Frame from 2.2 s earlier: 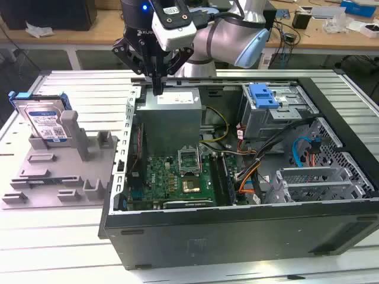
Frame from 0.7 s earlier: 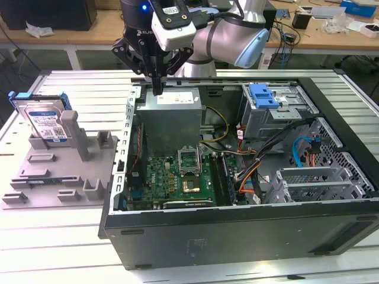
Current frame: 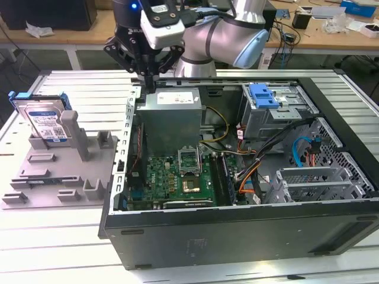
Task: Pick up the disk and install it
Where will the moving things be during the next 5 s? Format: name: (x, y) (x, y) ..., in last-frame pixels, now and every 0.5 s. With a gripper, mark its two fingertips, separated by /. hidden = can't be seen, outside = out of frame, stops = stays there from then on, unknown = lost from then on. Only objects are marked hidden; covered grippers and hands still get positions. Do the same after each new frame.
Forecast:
gripper: (150, 92)/(150, 92) (141, 90)/(141, 90) (125, 87)/(124, 87) (116, 86)/(115, 86) (105, 84)/(105, 84) (95, 83)/(95, 83) (86, 81)/(86, 81) (80, 80)/(80, 80) (72, 79)/(72, 79) (63, 77)/(63, 77) (55, 76)/(54, 76)

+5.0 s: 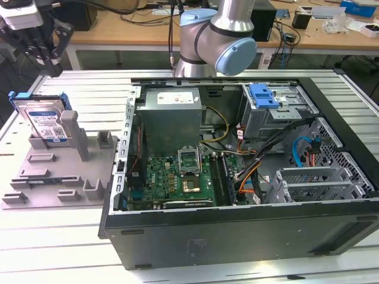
gripper: (55, 76)/(54, 76) (46, 74)/(46, 74) (36, 72)/(35, 72) (28, 71)/(28, 71) (28, 71)/(28, 71) (28, 71)/(27, 71) (28, 71)/(27, 71) (27, 71)/(27, 71) (24, 71)/(23, 71) (22, 71)/(22, 71) (24, 71)/(19, 71)

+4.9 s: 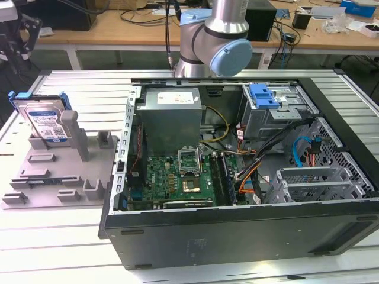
gripper: (23, 71)/(21, 71) (29, 71)/(13, 72) (31, 70)/(9, 72) (30, 70)/(9, 73) (30, 70)/(8, 74) (29, 70)/(8, 75) (29, 69)/(8, 75) (28, 69)/(8, 76) stops

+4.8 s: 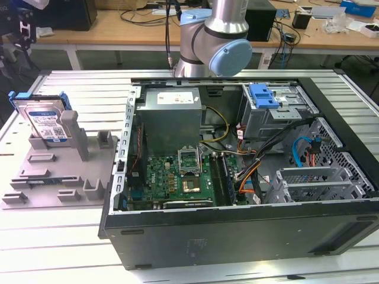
gripper: (26, 69)/(9, 78) (25, 69)/(10, 79) (25, 70)/(11, 79) (24, 70)/(12, 79) (23, 70)/(13, 79) (23, 70)/(13, 80) (22, 70)/(13, 80) (21, 71)/(13, 81) (21, 73)/(12, 82) (22, 74)/(14, 84) (24, 78)/(16, 88)

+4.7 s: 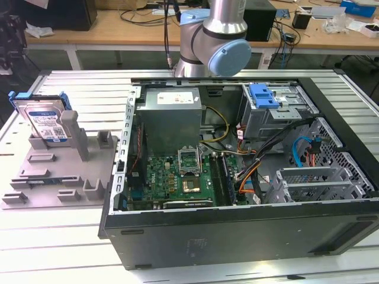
gripper: (23, 75)/(15, 85) (24, 79)/(17, 89) (24, 80)/(17, 90) (25, 81)/(18, 91) (25, 83)/(18, 93) (25, 84)/(18, 94) (26, 86)/(19, 96) (27, 88)/(20, 98) (27, 89)/(20, 99) stops

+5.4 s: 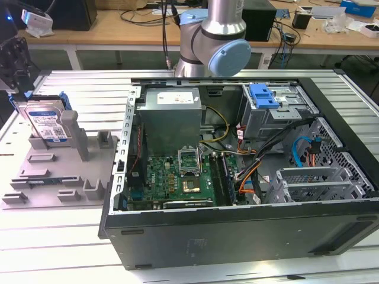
gripper: (28, 92)/(21, 102) (28, 93)/(21, 104) (29, 94)/(22, 105) (30, 96)/(24, 107) (31, 97)/(25, 108) (32, 98)/(25, 109) (32, 99)/(26, 109) (32, 99)/(26, 110) stops

